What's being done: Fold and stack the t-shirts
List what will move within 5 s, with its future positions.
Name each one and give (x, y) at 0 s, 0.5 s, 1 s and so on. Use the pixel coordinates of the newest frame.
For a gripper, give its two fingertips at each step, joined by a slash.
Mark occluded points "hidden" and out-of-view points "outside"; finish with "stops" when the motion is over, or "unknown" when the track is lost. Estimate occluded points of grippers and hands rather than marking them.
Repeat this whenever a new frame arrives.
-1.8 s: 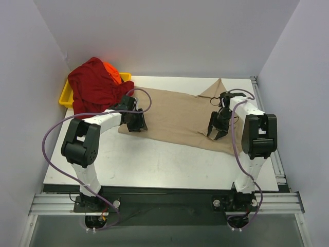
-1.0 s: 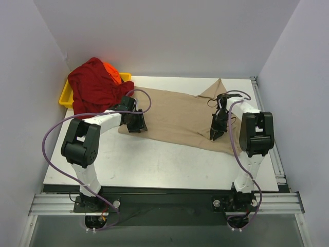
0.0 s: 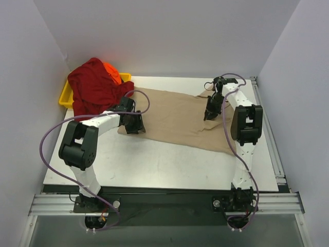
tan t-shirt: (185, 117) (185, 117) (185, 117) (185, 117) (185, 117) (185, 118) (185, 123) (185, 129) (185, 131) (186, 133) (187, 140)
robot's left gripper: (138, 133)/(145, 131) (137, 133)/(143, 131) (136, 132)/(143, 130) (140, 120)/(147, 118) (140, 127)/(146, 125) (139, 129)/(145, 128) (139, 136)/(145, 135) (135, 151)/(143, 149) (139, 138)/(147, 137) (139, 141)/(147, 140) (140, 150)/(148, 149)
robot's right gripper: (204, 120)/(207, 121) (197, 104)/(204, 108) (205, 115)/(213, 119) (215, 135)/(223, 139) (225, 143)/(234, 148) (231, 148)/(240, 153) (235, 152)/(244, 156) (239, 147)/(250, 152) (217, 135)/(227, 140) (218, 154)/(228, 159) (221, 162)/(231, 169)

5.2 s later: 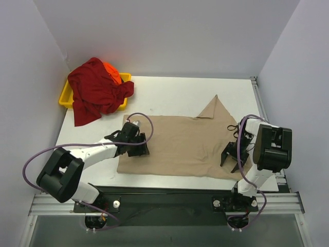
robot's left gripper: (141, 155)/(149, 154) (137, 160)/(146, 159) (130, 142)/(139, 140) (124, 132)/(132, 128) (124, 130)/(132, 126) (123, 130)/(132, 127) (116, 121)/(122, 119) (116, 124)/(122, 123) (119, 123)/(120, 122) (121, 122)/(121, 122) (123, 111)/(123, 111)
robot's right gripper: (222, 166)/(232, 172) (224, 154)/(234, 161) (225, 113)/(234, 119) (211, 100)/(220, 106) (207, 98)/(214, 103) (203, 99)/(209, 102) (205, 101)/(207, 102) (206, 102)/(207, 103) (206, 103)/(207, 104) (212, 97)/(213, 98) (219, 82)/(220, 83)

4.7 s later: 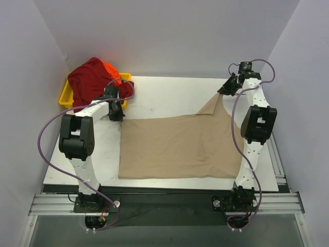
tan t-shirt: (188, 144) (189, 134) (189, 136) (189, 140) (188, 143) stops
robot's left gripper: (122, 120)/(122, 120) (125, 108)/(125, 108) (124, 116)/(124, 116) (123, 121)/(123, 121) (125, 131)/(125, 131) (122, 133)/(122, 133) (120, 137)/(123, 136) (127, 130)/(132, 129) (141, 134)/(147, 133) (140, 137)/(146, 136) (140, 137)/(146, 137)
robot's right gripper: (218, 92)/(219, 93) (219, 82)/(220, 83) (227, 96)/(228, 97) (229, 113)/(230, 114) (231, 125)/(232, 126) (233, 132)/(234, 133) (232, 138)/(234, 139) (231, 135)/(238, 140) (207, 142)/(214, 143) (208, 150)/(215, 151) (213, 148)/(220, 148)

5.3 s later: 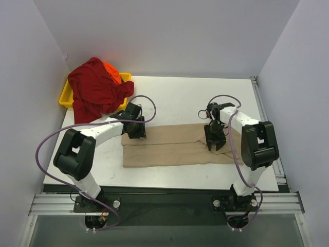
robot's right gripper: (210, 150)/(217, 149) (214, 152)/(215, 151) (207, 147)/(211, 148) (213, 147)/(220, 149) (226, 160)/(233, 164) (227, 164)/(232, 167) (228, 165)/(231, 166) (234, 158)/(235, 158) (242, 154)/(243, 155) (240, 150)/(249, 153) (207, 142)/(214, 142)

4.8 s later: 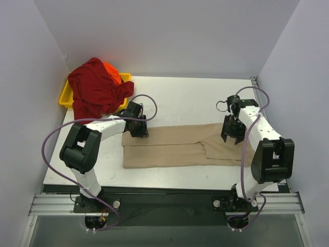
robot's right gripper: (226, 141)/(235, 143) (202, 150)/(208, 150) (204, 154)/(210, 154) (207, 157)/(210, 157) (203, 154)/(205, 154) (199, 152)/(204, 152) (200, 157)/(206, 157) (202, 157)/(204, 157) (200, 156)/(202, 156) (197, 155)/(199, 155) (197, 149)/(207, 149)

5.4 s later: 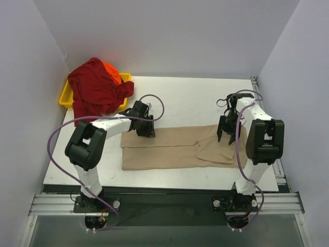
tan t-shirt: (186, 147) (186, 143) (188, 134) (188, 134) (188, 134) (188, 134) (188, 134) (188, 135) (187, 135) (185, 132) (185, 129)
robot's left gripper: (150, 135)/(155, 135) (152, 132)/(157, 131) (153, 127)/(158, 126) (153, 129)/(158, 128) (153, 131)/(158, 130) (152, 131)/(158, 131) (152, 132)/(158, 131) (152, 133)/(157, 132) (154, 132)/(159, 132) (155, 134)/(161, 134) (160, 140)/(166, 141)
robot's right gripper: (219, 141)/(229, 144) (224, 137)/(233, 139) (222, 122)/(231, 125) (233, 138)/(239, 141) (231, 140)/(237, 143) (234, 143)/(236, 144) (236, 145)/(237, 145) (231, 143)/(239, 146) (219, 133)/(227, 135) (216, 119)/(222, 121) (208, 112)/(216, 115)

